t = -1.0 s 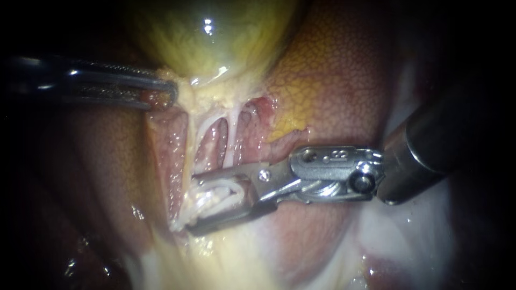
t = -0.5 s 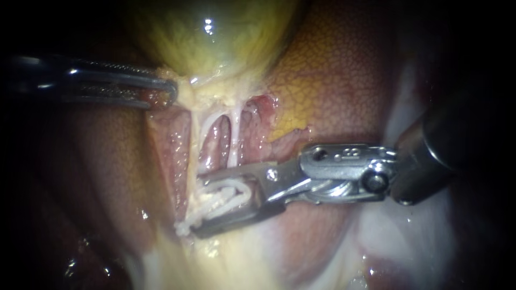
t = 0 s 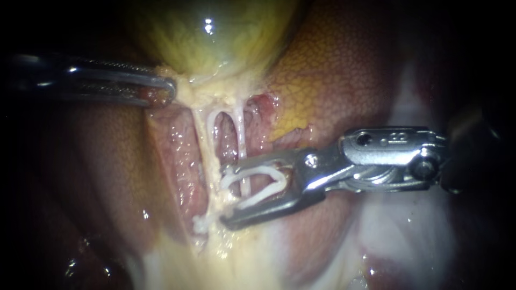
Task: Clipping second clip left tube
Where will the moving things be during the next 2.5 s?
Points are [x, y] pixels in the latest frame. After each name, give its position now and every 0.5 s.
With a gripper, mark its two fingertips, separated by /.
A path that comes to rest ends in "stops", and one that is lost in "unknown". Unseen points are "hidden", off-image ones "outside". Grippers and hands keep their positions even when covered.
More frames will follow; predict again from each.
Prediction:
white surgical clip: [255, 185] [262, 179] [264, 174] [248, 180] [232, 186] [219, 190]
right gripper: [223, 172]/[223, 222] [231, 164]/[232, 213] [237, 159]/[238, 207] [220, 166]/[223, 213] [204, 174]/[209, 220] [190, 180]/[198, 225]

